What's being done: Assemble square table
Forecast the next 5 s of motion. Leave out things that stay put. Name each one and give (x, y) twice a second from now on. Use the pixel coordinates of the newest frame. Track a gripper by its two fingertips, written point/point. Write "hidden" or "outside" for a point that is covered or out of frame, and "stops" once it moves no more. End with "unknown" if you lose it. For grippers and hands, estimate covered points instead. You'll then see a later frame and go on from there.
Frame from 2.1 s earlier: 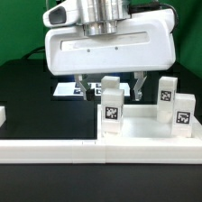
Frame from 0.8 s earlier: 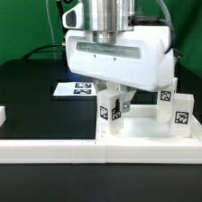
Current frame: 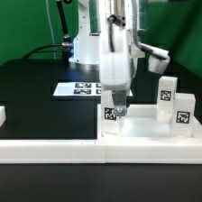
gripper: (123, 107)/(123, 113) (112, 107)/(138, 112) (104, 104)/(142, 107) (110, 105)/(126, 108) (116, 105)/(124, 109) (121, 107)/(120, 111) (105, 104)/(129, 108) (92, 106)/(130, 106) (97, 105)/(123, 105) (105, 105)/(120, 107) (114, 104)/(114, 108)

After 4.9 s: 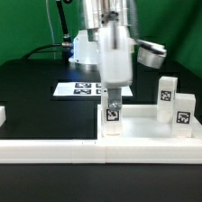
gripper: (113, 105)/(116, 108) (114, 104)/(115, 109) (101, 105)/(131, 108) (88, 109)/(129, 109) (100, 109)/(117, 110) (107, 107)/(116, 112) (114, 107)/(111, 112) (116, 106)/(119, 116) (108, 107)/(132, 114) (102, 107)/(138, 112) (109, 108)/(122, 111)

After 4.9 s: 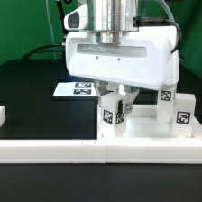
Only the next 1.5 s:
gripper: (109, 108)/(122, 111) (113, 108)/(117, 112) (117, 108)/(112, 113) (119, 106)/(109, 114)

